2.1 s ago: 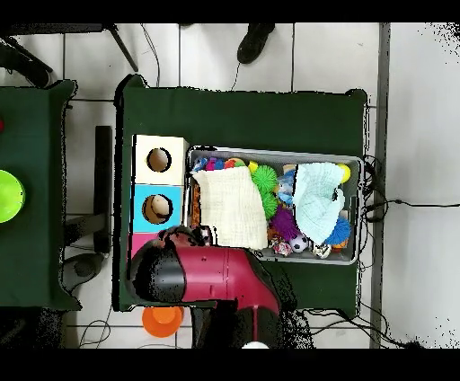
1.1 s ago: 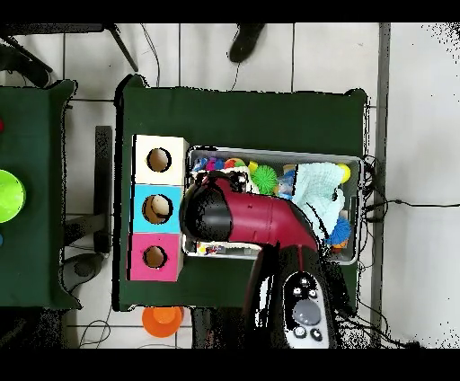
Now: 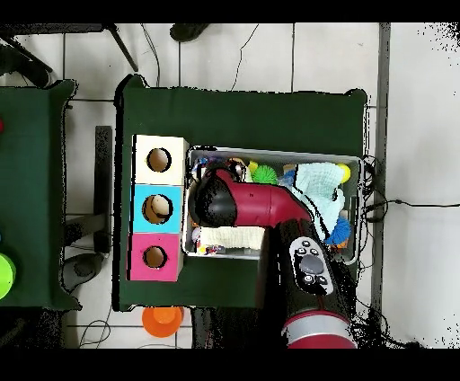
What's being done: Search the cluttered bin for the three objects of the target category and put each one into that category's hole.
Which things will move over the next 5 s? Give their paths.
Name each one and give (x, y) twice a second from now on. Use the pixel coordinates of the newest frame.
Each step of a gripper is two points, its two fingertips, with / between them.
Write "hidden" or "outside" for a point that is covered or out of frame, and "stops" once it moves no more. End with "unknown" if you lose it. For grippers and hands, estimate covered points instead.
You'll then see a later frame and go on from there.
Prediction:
gripper: (215, 160)/(230, 158) (205, 158)/(219, 156) (199, 151)/(213, 149) (198, 151)/(212, 149) (198, 152)/(212, 150) (197, 153)/(211, 151) (193, 155)/(207, 153) (194, 154)/(207, 152) (194, 152)/(208, 150) stops

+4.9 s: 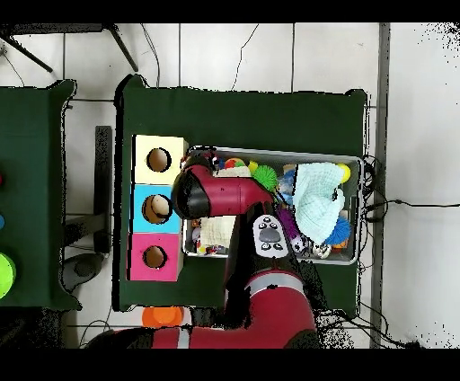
gripper: (196, 151)/(210, 148) (199, 153)/(213, 151) (199, 157)/(212, 154) (200, 158)/(213, 156) (201, 159)/(214, 158) (202, 167)/(214, 165) (200, 182)/(213, 181) stops

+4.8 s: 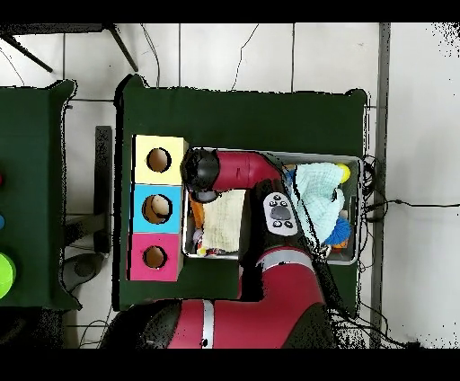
small blue-grey plush toy: hidden hidden hidden hidden hidden hidden hidden (218, 176) (199, 179) (173, 194) (153, 211)
cream cloth: (232, 210) (234, 211) (234, 211) (234, 211) (234, 211) (234, 211) (237, 212) (241, 212) (236, 210) (226, 208) (215, 208)
red and green ball: hidden hidden hidden hidden hidden hidden hidden (238, 166) (236, 166) (228, 165) (213, 163)
gripper: (200, 185)/(213, 183) (201, 187)/(214, 185) (197, 189)/(210, 187) (202, 186)/(205, 186) (202, 186)/(205, 186) (203, 184)/(206, 184) (215, 177)/(218, 177) (230, 162)/(233, 162) (203, 161)/(206, 161) (174, 174)/(176, 174) (153, 203)/(156, 202)

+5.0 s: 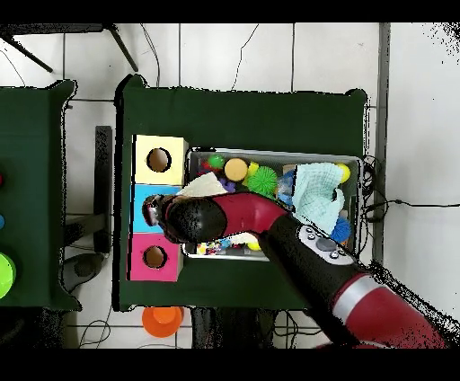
small blue-grey plush toy: (153, 211) (141, 210) hidden hidden hidden hidden hidden hidden hidden hidden hidden
cream cloth: (215, 208) (206, 210) (200, 210) (198, 210) (196, 210) (195, 210) (197, 210) (199, 211) (202, 211) (204, 211) (206, 211)
gripper: (153, 204)/(156, 203) (144, 202)/(146, 201) (143, 201)/(146, 200) (144, 201)/(149, 198) (143, 201)/(157, 194) (144, 201)/(157, 194) (144, 201)/(157, 193) (148, 202)/(161, 195) (168, 195)/(181, 187) (179, 189)/(193, 182) (192, 194)/(205, 188)

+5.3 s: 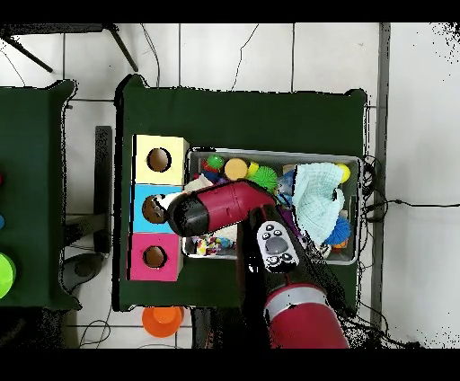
cream cloth: (208, 211) (213, 214) (215, 217) (215, 218) (215, 218) (215, 218) (215, 220) stops
gripper: (199, 202)/(211, 196) (202, 209)/(214, 204) (203, 209)/(211, 207) (206, 209)/(206, 209) (201, 212)/(210, 208) (200, 213)/(212, 208) (206, 218)/(219, 213) (223, 216)/(236, 211) (228, 197)/(239, 191) (223, 193)/(235, 186) (219, 196)/(230, 189)

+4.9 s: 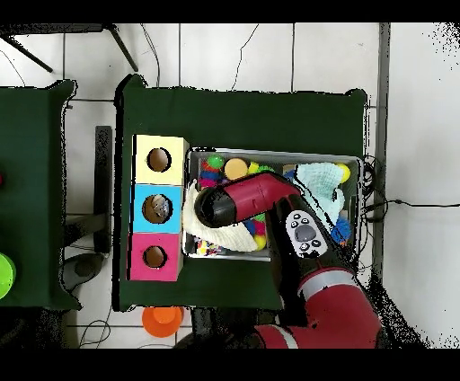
gripper: (220, 194)/(232, 187) (219, 196)/(230, 190) (222, 194)/(233, 187) (229, 191)/(241, 184) (229, 199)/(241, 193) (228, 195)/(239, 189) (228, 195)/(239, 189) (228, 196)/(238, 189) (230, 199)/(241, 193) (232, 201)/(243, 194) (235, 201)/(246, 195)

